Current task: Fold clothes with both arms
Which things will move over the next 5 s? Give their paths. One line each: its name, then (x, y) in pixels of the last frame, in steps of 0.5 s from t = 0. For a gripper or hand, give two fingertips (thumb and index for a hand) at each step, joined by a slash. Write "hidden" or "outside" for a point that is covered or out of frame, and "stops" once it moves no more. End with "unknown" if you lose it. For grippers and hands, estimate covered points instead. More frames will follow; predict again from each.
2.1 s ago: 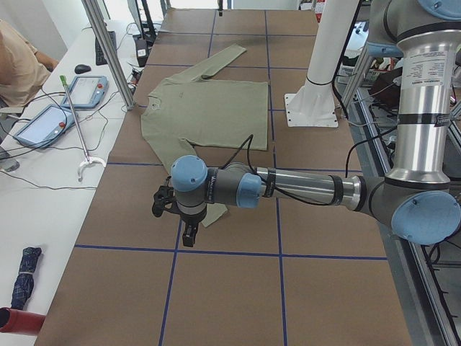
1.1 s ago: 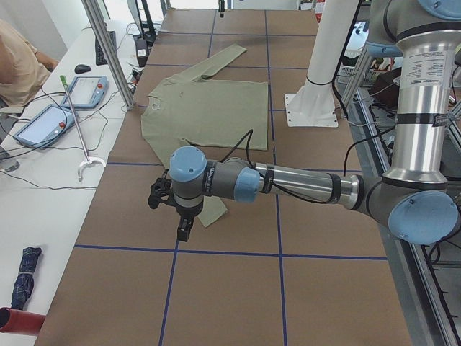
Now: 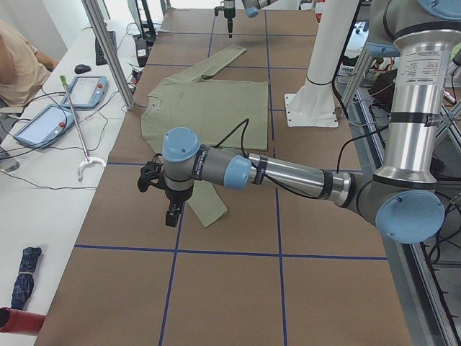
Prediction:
robot's left gripper: (173, 223)/(182, 199) (173, 222)/(182, 198) (173, 222)/(182, 198) (173, 222)/(182, 198) (173, 222)/(182, 198) (173, 222)/(182, 198) (174, 217)/(183, 193) (174, 213)/(183, 190) (174, 211)/(184, 187) stops
robot's right gripper: (231, 39)/(231, 34) (232, 45)/(234, 41) (233, 46)/(235, 43) (234, 46)/(235, 43) (235, 47)/(236, 45) (235, 46)/(235, 46) (228, 50)/(228, 50) (206, 65)/(206, 65) (192, 93)/(192, 93) (194, 113)/(194, 113) (188, 117)/(188, 117)

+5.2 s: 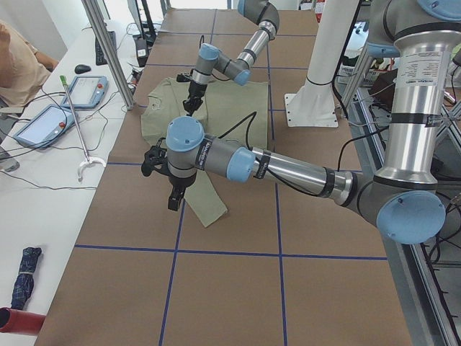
human hand on the left: outside outside (24, 24)/(30, 25) (12, 20)/(16, 18) (1, 16)/(3, 10) (0, 17)/(1, 10) (0, 18)/(1, 11) (0, 18)/(1, 11) (0, 17)/(1, 10) outside outside
robot's left gripper: (176, 206)/(185, 183) (176, 205)/(186, 181) (178, 203)/(188, 180) (184, 221)/(191, 199) (193, 230)/(198, 210) (198, 231)/(201, 216) (200, 228)/(204, 214) (203, 229)/(207, 215) (204, 227)/(207, 217) (206, 218)/(206, 217) (210, 198)/(210, 198)
robot's right gripper: (188, 119)/(188, 119) (185, 121)/(192, 120) (175, 111)/(186, 110) (181, 90)/(192, 90) (191, 78)/(201, 78) (193, 77)/(203, 78) (194, 79)/(204, 79) (193, 72)/(203, 73) (192, 64)/(202, 65) stops

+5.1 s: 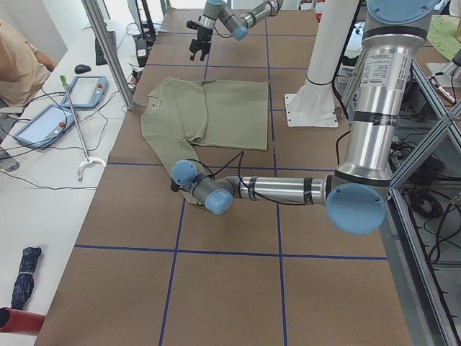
olive green long-sleeve shirt: (200, 122) (202, 119) (203, 116) stops
robot's left gripper: (210, 192)/(210, 191) (198, 135)/(198, 134) (188, 80)/(188, 79) (189, 69)/(189, 68) (192, 72)/(192, 72) (197, 73)/(197, 63) (202, 73)/(200, 59) (212, 85)/(211, 72) (219, 96)/(217, 83) (223, 102)/(221, 88) (223, 103)/(221, 89)
robot's right gripper: (192, 61)/(201, 61) (197, 51)/(204, 50) (200, 40)/(206, 39) (205, 32)/(209, 30) (207, 32)/(212, 29) (207, 32)/(212, 30) (208, 40)/(213, 38) (221, 59)/(228, 57) (244, 72)/(251, 70) (260, 80)/(268, 77) (263, 82)/(271, 80)

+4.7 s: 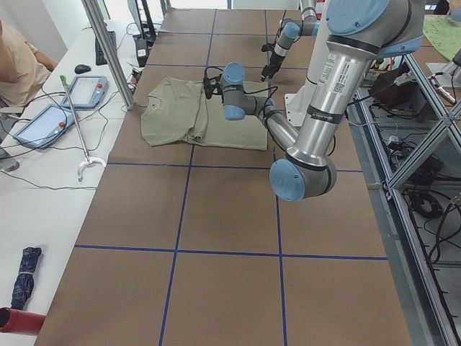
robot's left gripper: (223, 102)/(221, 89) (223, 103)/(221, 89) (223, 104)/(221, 90) (223, 103)/(221, 89) (223, 103)/(221, 89) (225, 109)/(223, 95) (243, 130)/(240, 118) (258, 137)/(254, 126) (266, 145)/(262, 135) (267, 149)/(264, 140) (266, 144)/(265, 143)

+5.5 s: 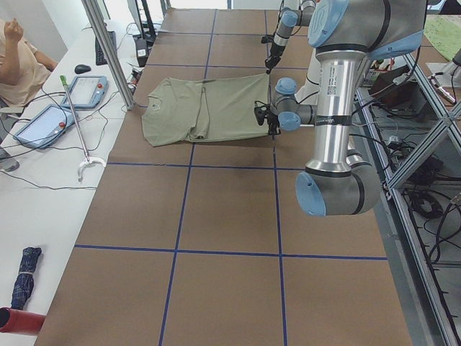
olive green long-sleeve shirt: (205, 110) (204, 111) (202, 111) (200, 112) (194, 112) stops
human hand on the left: (7, 24)/(14, 20) (11, 26)/(19, 23) (15, 28)/(25, 26) (16, 29)/(27, 26) (10, 27)/(17, 21) (10, 28)/(19, 23) (11, 30)/(20, 25) (8, 29)/(17, 24) (4, 28)/(11, 21) stops
human hand on the right: outside outside outside (10, 24)/(28, 23) (9, 22)/(14, 27) (9, 22)/(14, 27) (8, 22)/(15, 27) (6, 22)/(13, 26) stops
robot's left gripper: (270, 134)/(269, 134) (284, 121)/(284, 121) (262, 106)/(262, 105) (217, 116)/(217, 115) (189, 127)/(189, 126) (176, 137)/(176, 136) (173, 141)/(173, 140) stops
robot's right gripper: (268, 74)/(268, 74) (275, 67)/(275, 67) (257, 62)/(257, 62) (225, 62)/(225, 62) (201, 66)/(201, 66) (187, 74)/(187, 74) (183, 77)/(184, 77) (182, 77)/(182, 77) (181, 77)/(181, 76) (178, 75)/(179, 74) (178, 74)/(178, 74)

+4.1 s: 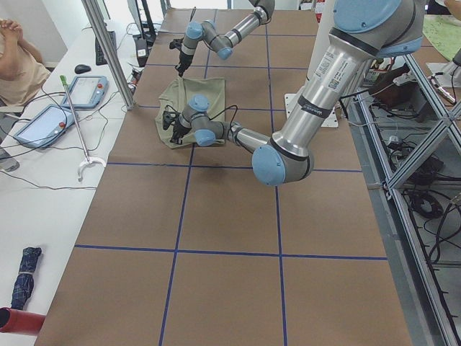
robot's left gripper: (172, 142)/(172, 141) (172, 142)/(172, 141) (172, 143)/(172, 142) (171, 143)/(172, 138) (171, 140)/(172, 132) stops
robot's right gripper: (181, 76)/(181, 76) (178, 74)/(178, 74) (178, 75)/(178, 75) (175, 76)/(178, 74) (179, 75)/(185, 72) (205, 74)/(211, 71) (215, 78)/(222, 76) (216, 79)/(222, 77) (218, 79)/(223, 77) stops

